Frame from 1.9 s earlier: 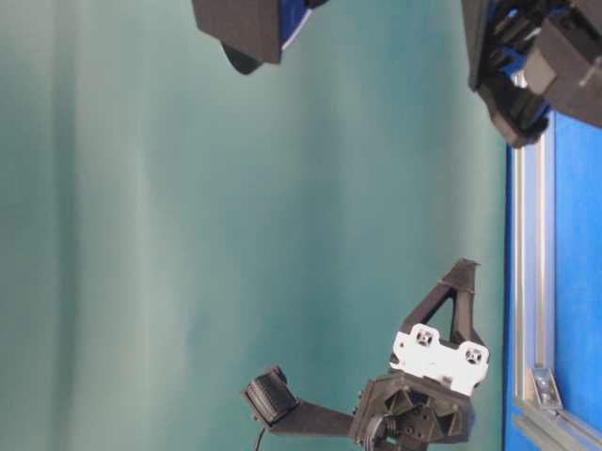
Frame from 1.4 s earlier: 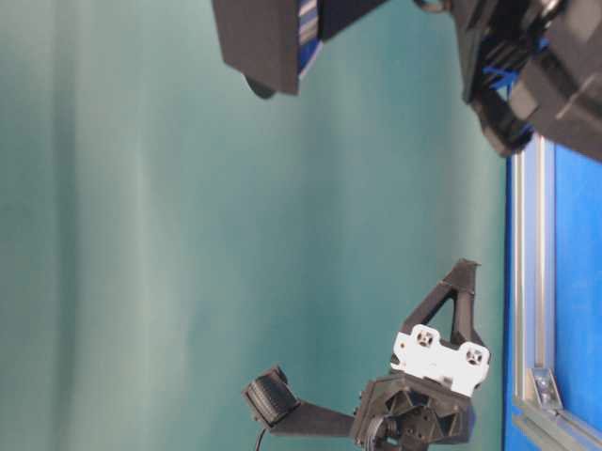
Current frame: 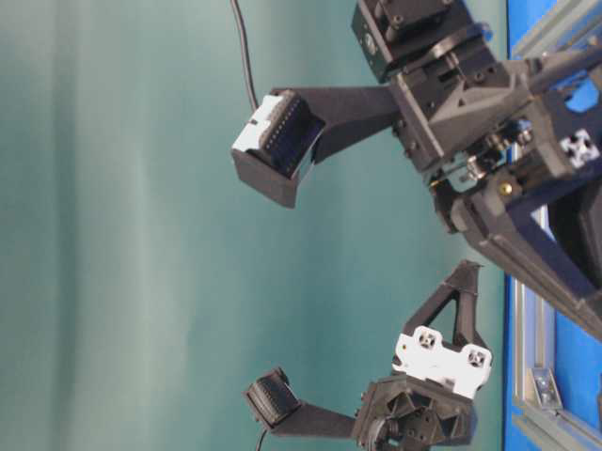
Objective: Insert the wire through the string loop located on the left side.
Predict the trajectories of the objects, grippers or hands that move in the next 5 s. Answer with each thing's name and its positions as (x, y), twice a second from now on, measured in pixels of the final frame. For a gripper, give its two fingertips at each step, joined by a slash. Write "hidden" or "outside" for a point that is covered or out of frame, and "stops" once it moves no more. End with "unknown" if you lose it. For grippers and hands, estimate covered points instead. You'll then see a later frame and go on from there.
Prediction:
left gripper: (475, 262)/(471, 261) (475, 262)/(471, 261) (475, 262)/(471, 261) (475, 262)/(471, 261) (475, 262)/(471, 261) (475, 262)/(471, 261) (475, 262)/(471, 261) (475, 263)/(471, 262) (481, 323)/(478, 322) (485, 359)/(482, 358) outside

